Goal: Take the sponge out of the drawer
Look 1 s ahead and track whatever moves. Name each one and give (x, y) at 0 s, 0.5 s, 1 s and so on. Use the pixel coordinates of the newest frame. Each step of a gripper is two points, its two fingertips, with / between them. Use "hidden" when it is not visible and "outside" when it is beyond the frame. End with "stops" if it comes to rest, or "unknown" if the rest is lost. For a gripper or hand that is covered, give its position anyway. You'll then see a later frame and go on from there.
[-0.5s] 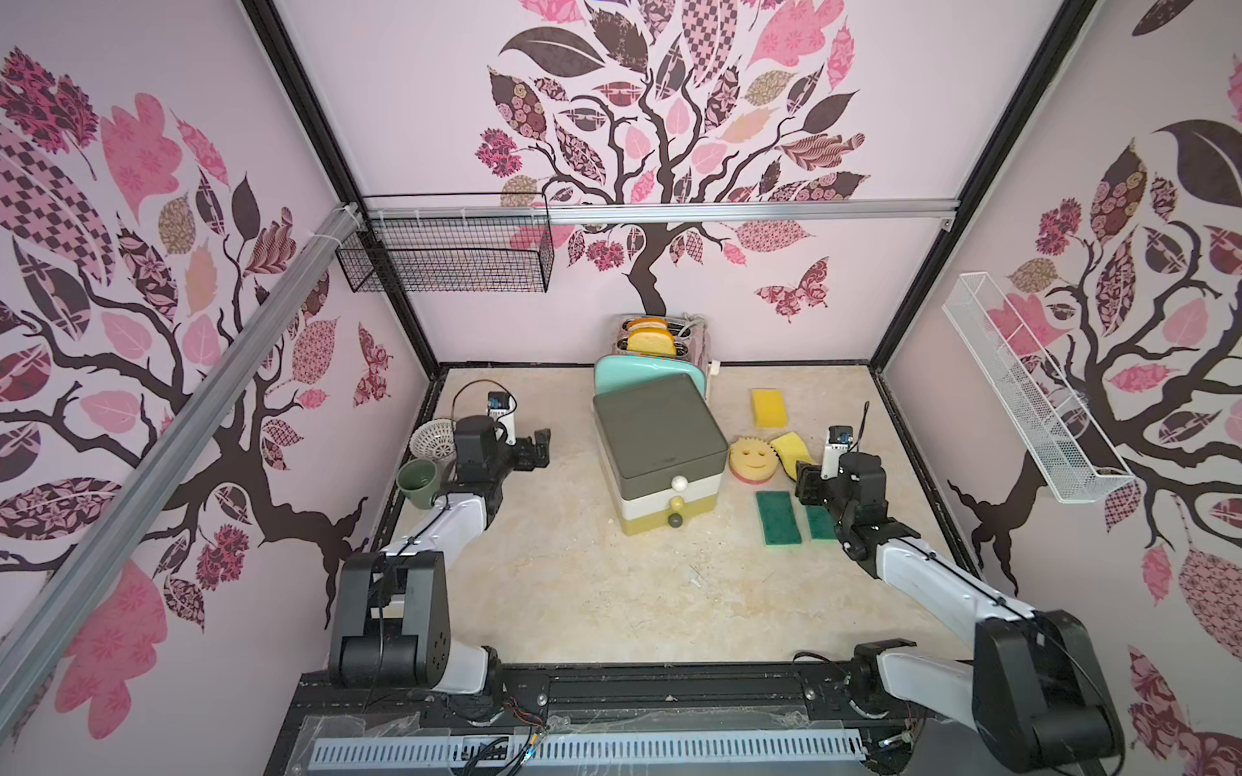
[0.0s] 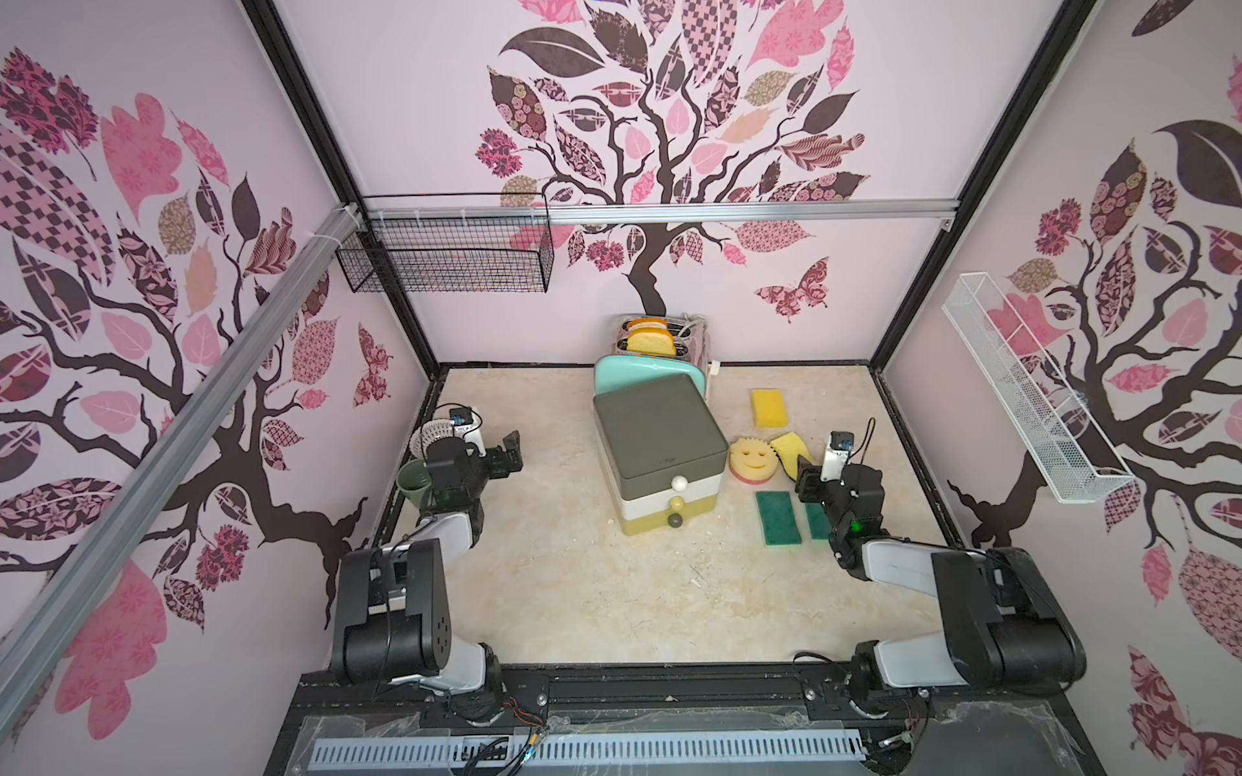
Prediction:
robot's left gripper: (475, 437)/(519, 432) (476, 470)/(522, 466) (489, 463)/(534, 462)

